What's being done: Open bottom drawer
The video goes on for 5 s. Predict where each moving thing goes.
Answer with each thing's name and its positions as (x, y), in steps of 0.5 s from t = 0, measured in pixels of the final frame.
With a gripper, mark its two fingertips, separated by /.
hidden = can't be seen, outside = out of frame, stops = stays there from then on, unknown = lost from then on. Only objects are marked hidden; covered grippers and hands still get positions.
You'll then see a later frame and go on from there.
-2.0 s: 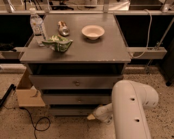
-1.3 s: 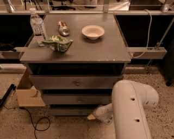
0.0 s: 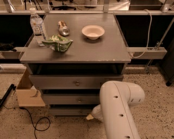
robot gripper: (87, 118)/(100, 106) (86, 117)/(99, 105) (86, 116)/(98, 105) (87, 118)/(99, 106) (87, 117)/(98, 106) (90, 114)/(96, 108) (91, 113)/(95, 109) (91, 112)/(95, 109) (91, 112)/(95, 109) (92, 112)/(96, 109) (93, 113)/(97, 110)

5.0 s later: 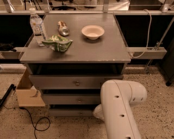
gray drawer with knob: (80, 110) (80, 111) (80, 111) (80, 111) (80, 111) (80, 113) (80, 113) (80, 113) (80, 114) stops
robot gripper: (93, 113)/(97, 110) (93, 114)/(97, 111) (94, 114)/(97, 111) (94, 114)/(97, 111) (94, 115)/(97, 111) (94, 117)/(98, 113) (94, 117)/(98, 114) (94, 118)/(98, 114) (94, 119)/(98, 115) (94, 121)/(99, 116) (94, 121)/(99, 116)

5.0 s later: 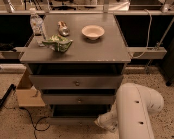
gray drawer with knob: (80, 115) (80, 116) (80, 116) (80, 117) (80, 117) (80, 118) (80, 118) (80, 119) stops
robot gripper: (94, 121)/(99, 116) (94, 123)/(100, 117) (95, 124)/(100, 118) (95, 125)/(100, 119) (95, 126)/(100, 120) (95, 127)/(100, 121) (95, 127)/(100, 121) (95, 128)/(100, 122) (95, 129)/(100, 123) stops

